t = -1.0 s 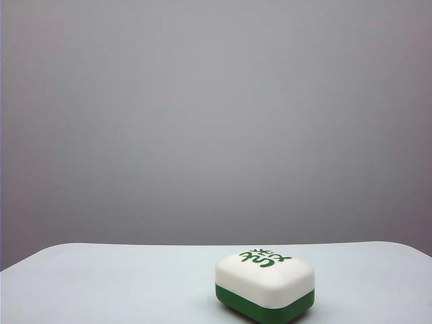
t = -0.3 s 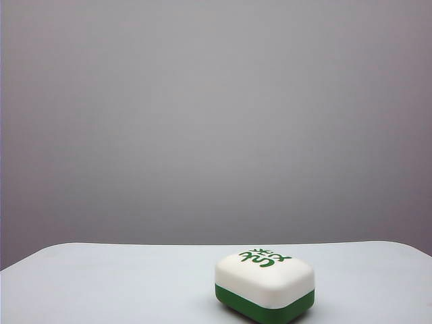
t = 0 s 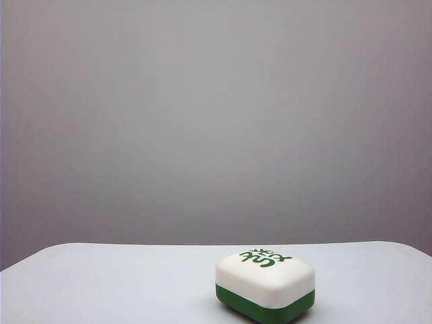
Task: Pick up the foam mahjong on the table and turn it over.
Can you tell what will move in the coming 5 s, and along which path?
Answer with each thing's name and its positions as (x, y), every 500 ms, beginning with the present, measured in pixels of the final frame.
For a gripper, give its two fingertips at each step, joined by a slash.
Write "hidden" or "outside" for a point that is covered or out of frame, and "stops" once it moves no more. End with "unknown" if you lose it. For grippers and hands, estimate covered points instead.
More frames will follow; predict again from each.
green and white foam mahjong tile: (265, 286) (265, 286) (265, 286) (265, 286) (270, 282) (291, 266) (313, 259) (309, 259) (326, 257) (304, 273) (283, 274)
left gripper: outside (26, 45)/(23, 45) (76, 93)/(72, 93) (113, 102)/(108, 101) (124, 109)/(119, 108) (119, 116)/(114, 115) (116, 115)/(111, 114) (115, 115)/(110, 114) (115, 116)/(110, 115) (117, 115)/(112, 114) (102, 119)/(97, 118)
right gripper: outside (367, 114)/(378, 123) (308, 206)/(345, 237) (287, 245)/(327, 278) (287, 263)/(318, 285) (310, 253)/(328, 258) (326, 248)/(342, 245) (318, 250)/(333, 243) (327, 252)/(342, 244) (284, 281)/(307, 266) (251, 239)/(280, 235)

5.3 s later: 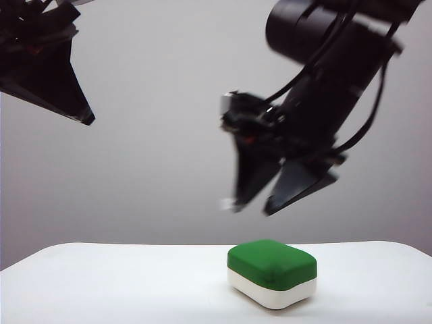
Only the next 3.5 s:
right gripper: (235, 209)/(267, 213) (305, 179)/(322, 181) (355, 131)/(359, 132) outside outside outside outside outside

